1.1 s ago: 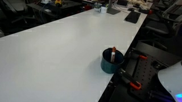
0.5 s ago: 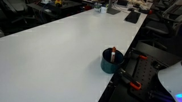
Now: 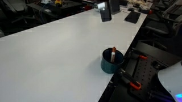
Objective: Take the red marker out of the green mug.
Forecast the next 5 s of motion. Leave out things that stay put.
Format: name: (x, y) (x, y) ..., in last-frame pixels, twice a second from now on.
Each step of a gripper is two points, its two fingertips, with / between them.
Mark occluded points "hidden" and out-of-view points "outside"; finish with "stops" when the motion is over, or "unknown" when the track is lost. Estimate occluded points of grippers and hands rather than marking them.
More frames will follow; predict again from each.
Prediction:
gripper: (115, 12)/(106, 20) (109, 32)/(102, 42) (107, 34)/(100, 44) (108, 38)/(102, 49) (111, 41)/(105, 52) (114, 45)/(108, 56) (115, 47)/(109, 58) (115, 47)/(109, 58) (118, 48)/(112, 59) (119, 49)/(114, 60) (118, 54)/(116, 59)

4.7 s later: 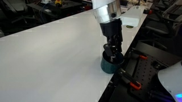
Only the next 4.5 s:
red marker: (112, 58) (112, 57) (112, 56) (111, 57) (112, 56) (111, 57) (108, 41) (104, 25) (99, 17) (91, 33)
gripper: (119, 52)/(115, 60) (118, 53)/(115, 59) (116, 49)/(110, 58) (113, 49)/(110, 53) (110, 50)/(109, 52) (110, 50)/(108, 53) (113, 38)/(111, 40) (111, 7)/(109, 9) (99, 9)/(97, 10) (91, 27)/(89, 28)

